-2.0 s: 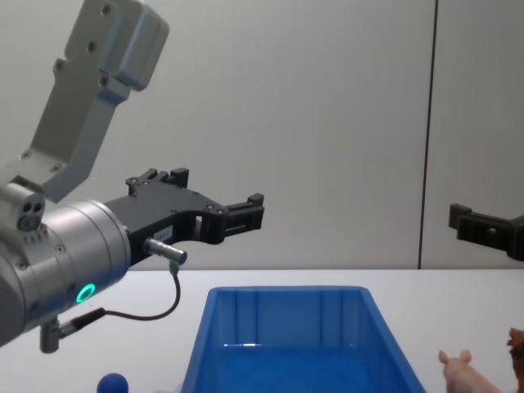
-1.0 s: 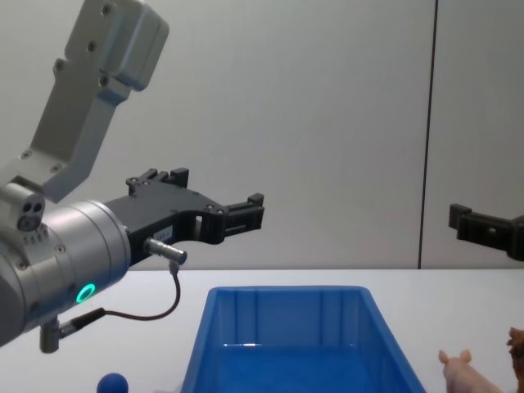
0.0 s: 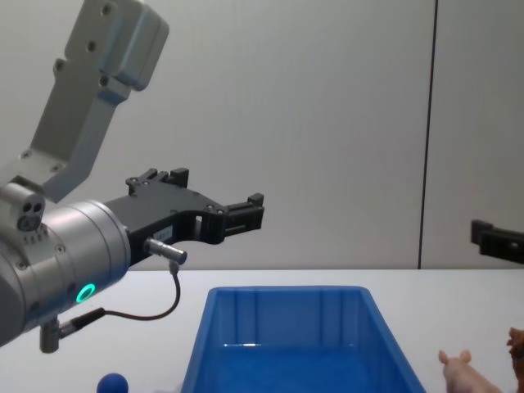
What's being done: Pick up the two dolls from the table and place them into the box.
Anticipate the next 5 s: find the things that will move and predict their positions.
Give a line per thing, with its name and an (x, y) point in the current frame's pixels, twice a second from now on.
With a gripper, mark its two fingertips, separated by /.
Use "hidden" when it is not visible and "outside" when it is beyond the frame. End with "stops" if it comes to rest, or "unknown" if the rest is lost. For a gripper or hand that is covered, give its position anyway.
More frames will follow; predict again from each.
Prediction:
brown toy lion: (518, 362) (518, 362) (518, 362) (518, 362) (518, 360) (517, 344) (503, 292) (448, 258) (357, 276) (268, 382) (268, 382)
right gripper: (479, 231)/(522, 213) (506, 272)/(522, 254) (515, 326)/(522, 306) (513, 373)/(522, 352) (520, 391)/(522, 381) outside (505, 316)/(521, 304) (440, 276)/(491, 263) (362, 272)/(412, 256) (340, 281)/(396, 258) (390, 272)/(456, 249)

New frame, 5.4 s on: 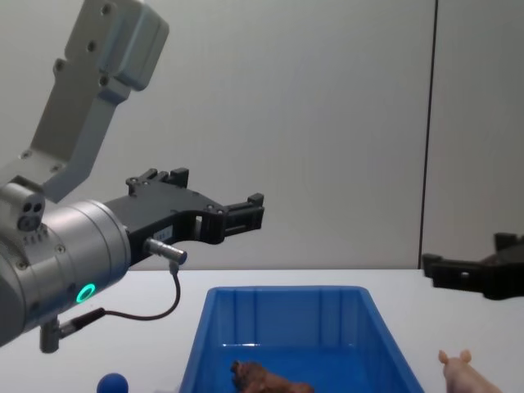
pink toy pig: (467, 379) (467, 379) (467, 379) (467, 379) (467, 379) (467, 379) (468, 379) (470, 367) (448, 300) (394, 270) (333, 333)
right gripper: (431, 264)/(504, 242) (474, 280)/(522, 259) (483, 311)/(522, 289) (471, 342)/(522, 320) (452, 376)/(522, 354) (445, 391)/(514, 379) (459, 391)/(502, 389) (462, 383)/(503, 371) (438, 312)/(481, 300) (386, 266)/(426, 252) (342, 264)/(385, 247)

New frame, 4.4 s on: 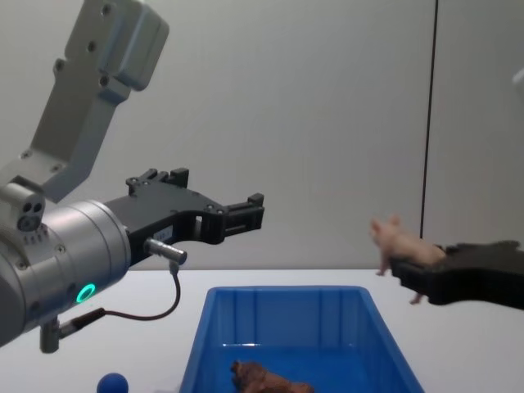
pink toy pig: (407, 255) (340, 332) (305, 340) (271, 348) stops
left gripper: (180, 176)/(256, 203) (180, 176)/(256, 203) (180, 176)/(256, 203) (180, 176)/(256, 203) (179, 178)/(255, 205) (146, 205)/(221, 230) (96, 257)/(172, 277) (78, 301)/(154, 320) (70, 343)/(144, 362) (86, 371)/(134, 383) (95, 376)/(127, 385)
right gripper: (397, 267)/(438, 254) (340, 264)/(379, 247) (353, 266)/(406, 248) (367, 268)/(434, 248) (404, 262)/(476, 245) (420, 259)/(493, 244) (424, 258)/(498, 244) stops

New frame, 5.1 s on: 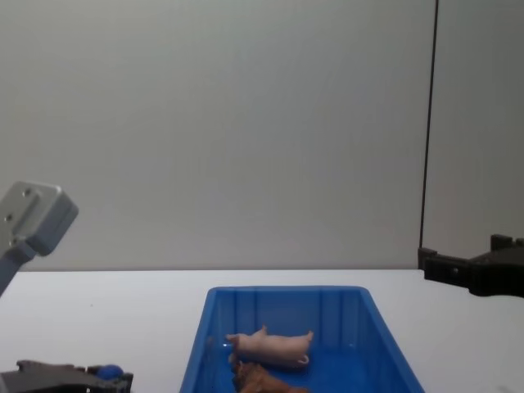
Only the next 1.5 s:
rounded blue toy: (111, 382) (131, 324) (201, 261) (265, 251)
left gripper: (96, 374)/(126, 382) (116, 303)/(142, 309) (186, 241)/(209, 247) (248, 209)/(277, 218)

